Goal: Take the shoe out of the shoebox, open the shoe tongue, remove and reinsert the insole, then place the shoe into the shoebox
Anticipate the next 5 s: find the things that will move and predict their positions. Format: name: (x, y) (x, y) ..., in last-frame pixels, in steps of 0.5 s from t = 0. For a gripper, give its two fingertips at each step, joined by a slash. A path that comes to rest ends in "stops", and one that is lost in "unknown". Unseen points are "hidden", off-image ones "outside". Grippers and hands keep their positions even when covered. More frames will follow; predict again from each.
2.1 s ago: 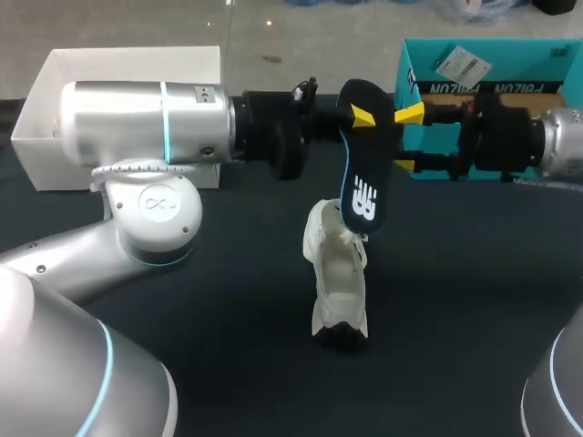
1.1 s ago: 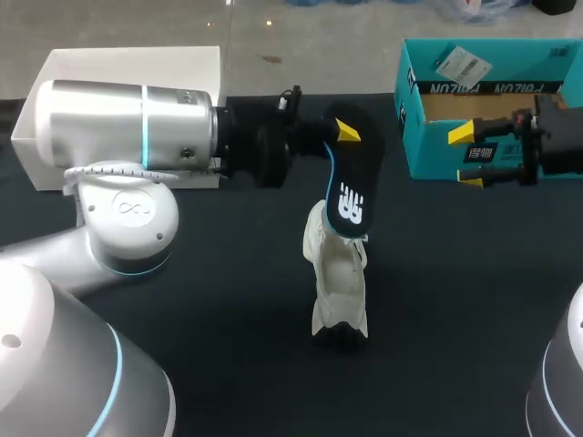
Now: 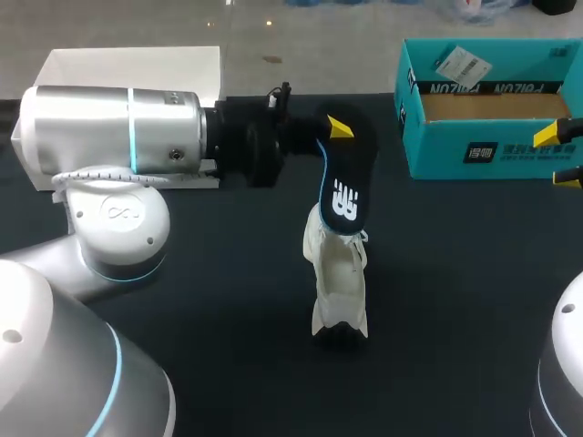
black and blue insole: (347, 167) (347, 167) (340, 195) (320, 213) (318, 231) (320, 251) (322, 270) (321, 269) (320, 267) (321, 265) (328, 259)
robot's left gripper: (350, 134)/(349, 138) (350, 134)/(349, 138) (354, 163)/(353, 168) (326, 215)/(325, 220) (319, 216)/(318, 221) (324, 258)/(323, 262) (324, 268)/(323, 272) (322, 260)/(321, 264) (319, 256)/(318, 260) (321, 259)/(320, 263) (327, 248)/(327, 252)

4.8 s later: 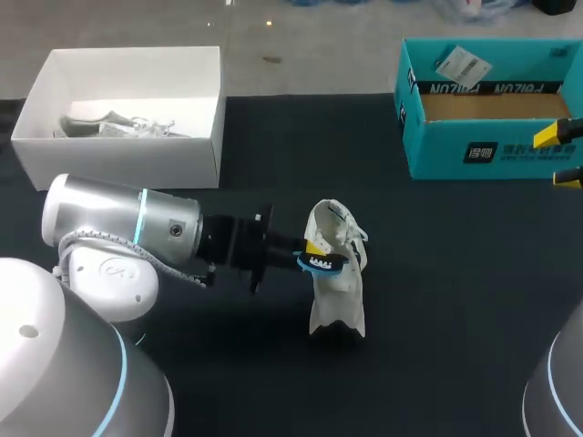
black and blue insole: (323, 264) (336, 251) (347, 255) (356, 256) (357, 253) (351, 267) (345, 280) (343, 282) stops
robot's left gripper: (323, 258)/(322, 262) (340, 242)/(339, 246) (354, 254)/(353, 258) (359, 260)/(359, 264) (363, 248)/(363, 252) (358, 267)/(357, 271) (346, 279)/(345, 283) (345, 277)/(345, 281) (343, 274)/(342, 278) (342, 273)/(341, 277) (344, 263)/(342, 284)

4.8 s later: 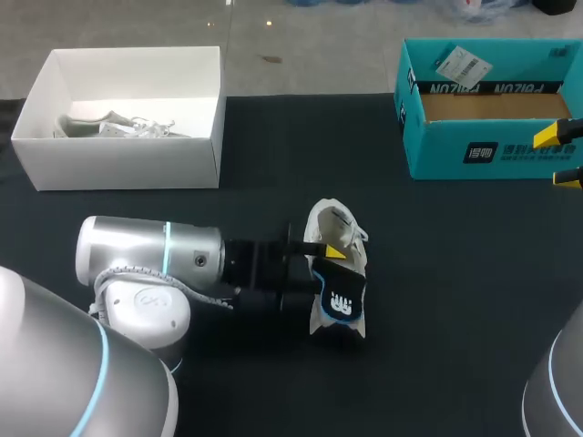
black and blue insole: (340, 288) (341, 280) (343, 274) (344, 270) (343, 268) (343, 263) stops
robot's left gripper: (343, 261)/(341, 282) (343, 273)/(342, 280) (336, 268)/(336, 272) (345, 257)/(344, 273) (345, 271)/(344, 279) (342, 262)/(342, 265) (350, 253)/(349, 279) (343, 265)/(343, 269) (352, 255)/(351, 267) (337, 270)/(337, 274) (340, 266)/(340, 269)

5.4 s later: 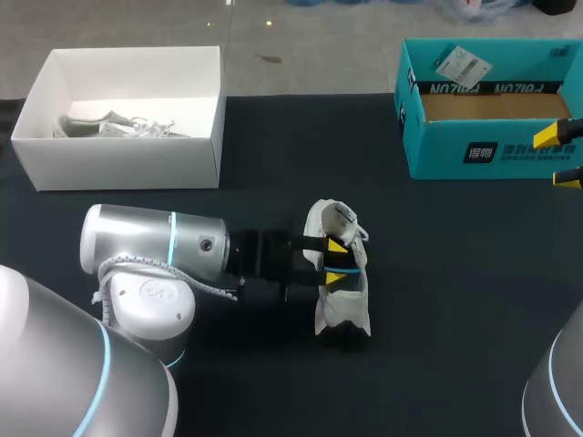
robot's left gripper: (346, 258)/(346, 273) (335, 266)/(335, 272) (341, 280)/(341, 282) (342, 260)/(339, 289) (340, 270)/(339, 276) (330, 263)/(329, 264) (333, 259)/(332, 259) (327, 256)/(326, 257) (331, 260)/(330, 260) (346, 271)/(345, 272) (349, 275)/(348, 275)

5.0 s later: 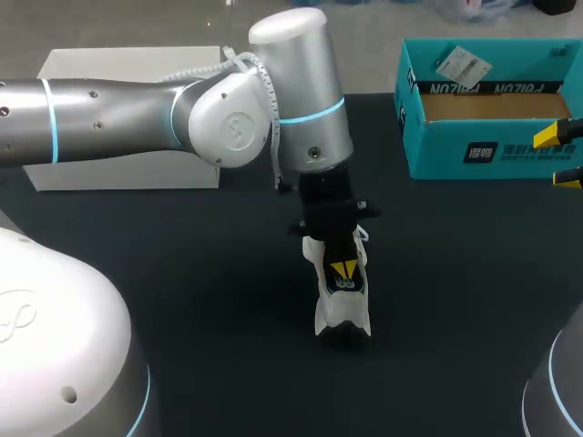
robot's left gripper: (349, 275)/(348, 275) (352, 292)/(351, 292) (344, 287)/(344, 287) (340, 303)/(339, 303) (354, 300)/(353, 300) (350, 309)/(349, 309) (353, 309)/(352, 309) (345, 303)/(345, 303) (347, 302)/(347, 302) (347, 276)/(346, 276) (339, 265)/(338, 265)

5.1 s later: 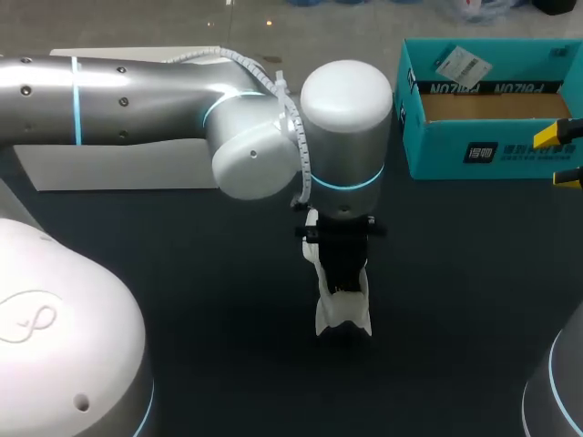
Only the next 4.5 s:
robot's left gripper: (340, 263)/(339, 263) (337, 259)/(336, 259) (350, 260)/(316, 261) (357, 248)/(309, 250) (352, 223)/(305, 226) (329, 198)/(301, 205) (325, 214)/(324, 214) (329, 244)/(328, 244) (333, 238)/(332, 238) (338, 262)/(337, 263)

